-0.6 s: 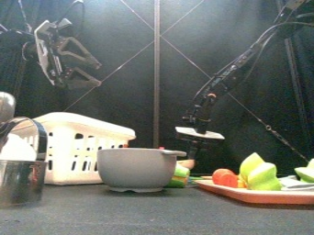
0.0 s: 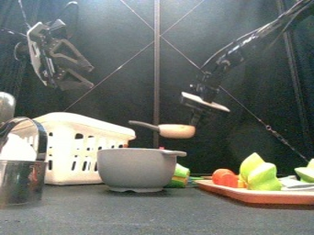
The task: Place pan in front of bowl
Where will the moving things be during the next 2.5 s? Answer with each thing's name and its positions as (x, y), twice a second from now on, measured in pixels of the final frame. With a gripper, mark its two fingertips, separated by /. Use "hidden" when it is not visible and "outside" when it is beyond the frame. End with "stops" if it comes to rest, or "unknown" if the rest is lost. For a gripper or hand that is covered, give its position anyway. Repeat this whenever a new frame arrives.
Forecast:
beige pan with black handle: (171, 130) (166, 92) (155, 105) (145, 119) (134, 140) (124, 172)
robot's left gripper: (92, 83)/(90, 64) (87, 82)/(85, 63) (86, 83)/(85, 63) stops
robot's right gripper: (187, 129)/(189, 130) (185, 100)/(187, 102) (197, 89)/(199, 93) (179, 131)/(182, 135) (181, 169)/(184, 171) (161, 164)/(181, 175)

